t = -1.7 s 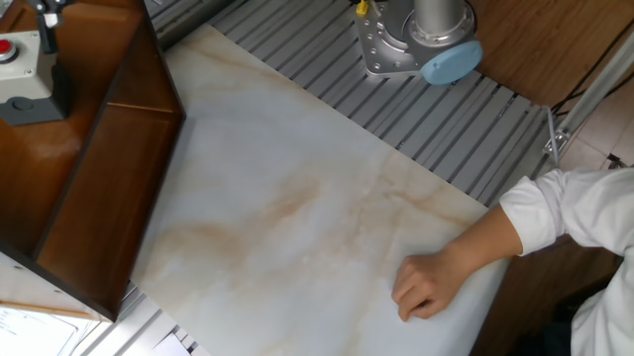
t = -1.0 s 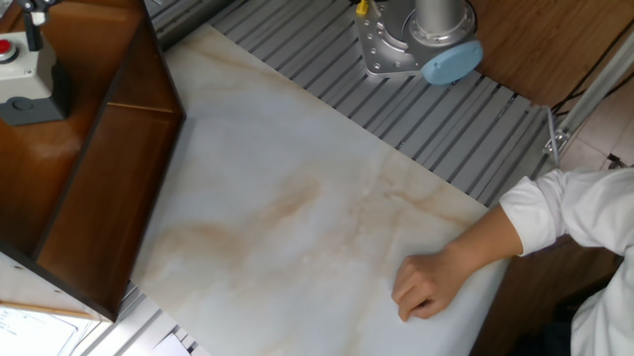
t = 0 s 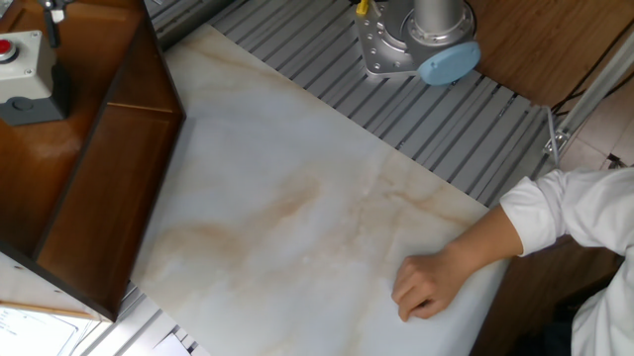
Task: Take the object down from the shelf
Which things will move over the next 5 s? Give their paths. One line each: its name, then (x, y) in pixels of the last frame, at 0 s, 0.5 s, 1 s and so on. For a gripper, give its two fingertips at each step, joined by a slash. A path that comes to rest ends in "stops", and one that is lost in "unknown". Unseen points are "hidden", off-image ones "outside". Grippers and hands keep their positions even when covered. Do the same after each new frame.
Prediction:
gripper: (55, 35)/outside (57, 30)/outside (69, 23)/outside (75, 19)/outside (74, 17)/outside (64, 18)/outside (36, 21)/outside (23, 21)/outside (21, 21)/outside (25, 26)/outside (40, 36)/outside

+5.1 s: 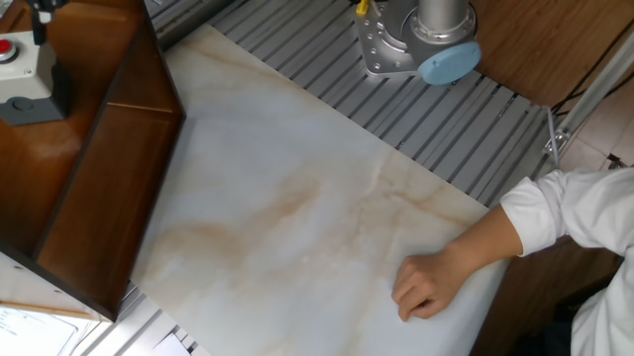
gripper: (39, 35)/outside (40, 40)/outside (41, 48)/outside (48, 55)/outside (48, 54)/outside (43, 54)/outside (40, 57)/outside (41, 61)/outside (46, 63)/outside stops

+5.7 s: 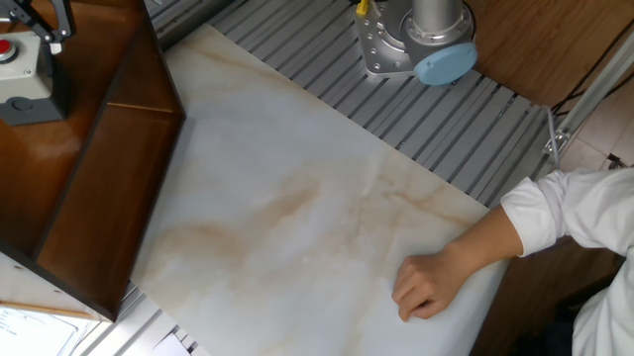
grey box with red button: (25, 78) (26, 79) (27, 79) (27, 79) (27, 79) (27, 79) (27, 77) (26, 66) (29, 54) (34, 40) (50, 40)
gripper: (51, 66)/outside (52, 71)/outside (55, 70)/outside (54, 65)/outside (54, 65)/outside (53, 67)/outside (24, 77)/(3, 77) (11, 64)/(10, 64) (15, 50)/(14, 50) (18, 38)/(17, 38) (25, 36)/(24, 36)

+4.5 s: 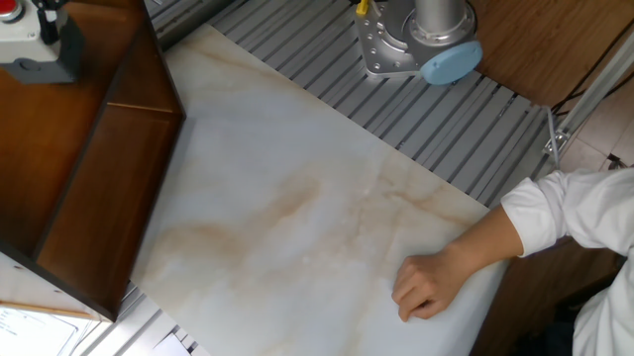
grey box with red button: (34, 40) (50, 40) (59, 37) (64, 35) (77, 35) (90, 32) (108, 35) (123, 39) (132, 28) (145, 20) (150, 25)
gripper: (17, 39)/(16, 39) (24, 36)/(23, 36) (30, 25)/(29, 25) (46, 33)/(45, 33) (55, 34)/(54, 34) (65, 28)/(64, 28) (85, 38)/(85, 38) (100, 45)/(99, 44) (115, 35)/(114, 34) (127, 26)/(126, 26) (135, 29)/(134, 28)

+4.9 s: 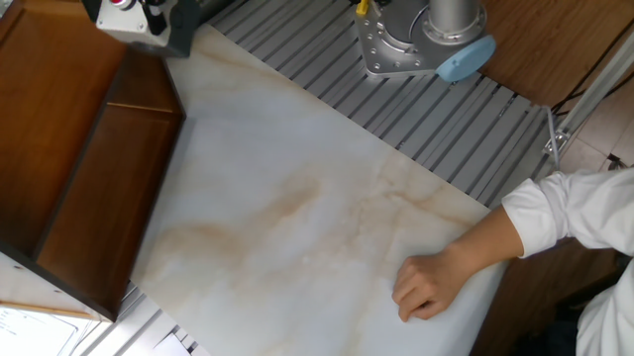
grey box with red button: (150, 19) (156, 50) (174, 78) (189, 112) (205, 147) (222, 173) (240, 189) (254, 202) (258, 209) (258, 221) (258, 233)
gripper: (135, 27)/(134, 26) (143, 71)/(142, 70) (162, 88)/(161, 88) (177, 136)/(176, 136) (196, 160)/(195, 160) (220, 184)/(219, 184) (247, 206)/(247, 206) (248, 221)/(248, 221) (253, 223)/(253, 223) (252, 237)/(252, 237) (252, 249)/(252, 248)

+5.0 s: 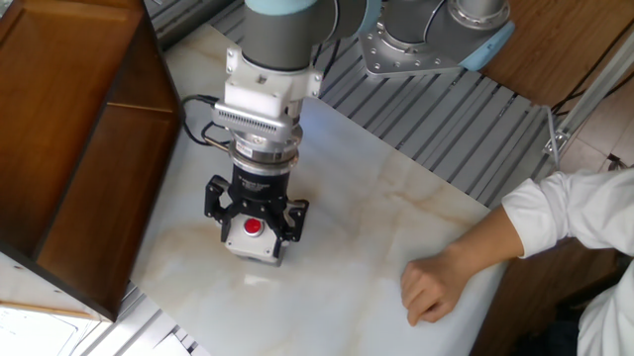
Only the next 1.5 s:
gripper: (252, 249)/(252, 249) (269, 260)/(240, 251) (275, 262)/(232, 249) (280, 262)/(227, 249)

